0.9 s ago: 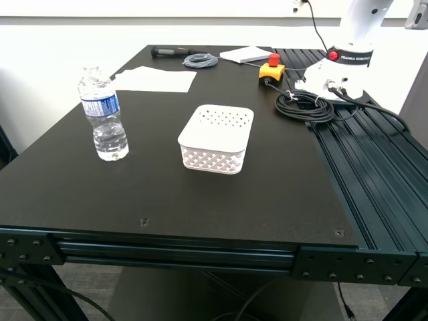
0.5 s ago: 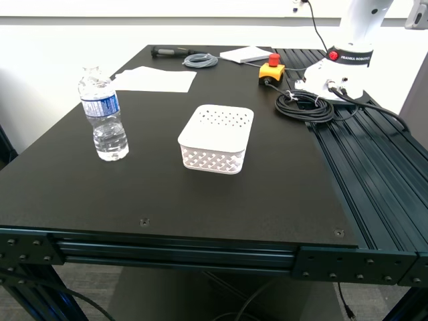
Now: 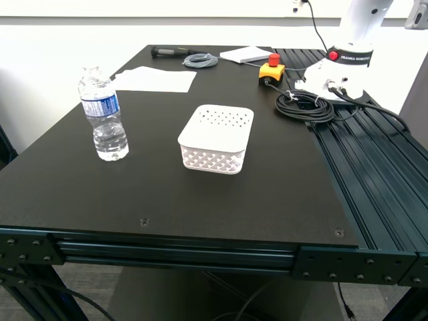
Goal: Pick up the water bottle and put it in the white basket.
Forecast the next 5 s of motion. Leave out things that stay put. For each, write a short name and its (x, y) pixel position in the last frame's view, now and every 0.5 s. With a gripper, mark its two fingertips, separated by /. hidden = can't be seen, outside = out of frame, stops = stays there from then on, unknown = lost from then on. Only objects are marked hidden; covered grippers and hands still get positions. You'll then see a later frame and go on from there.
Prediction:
clear water bottle with blue label: (103, 112) (103, 112) (104, 111) (105, 111) (105, 109) (106, 109) (121, 102) (155, 71) (203, 68) (222, 77) (222, 85)
black robot gripper: outside (56, 14)/(60, 5) (72, 45)/(77, 35) (85, 64)/(90, 55) (88, 62)/(95, 56) (94, 62)/(102, 58) (117, 68)/(124, 64) (146, 37)/(153, 31) (201, 36)/(208, 31) (220, 46)/(227, 41) (221, 50)/(230, 46)

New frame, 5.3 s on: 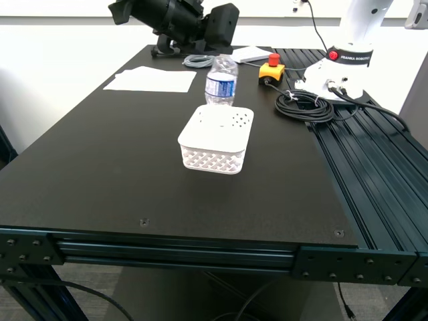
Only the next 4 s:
black robot gripper: (220, 53)/(231, 49) (219, 45)/(231, 41) (219, 40)/(231, 36) (218, 35)/(231, 31) stops

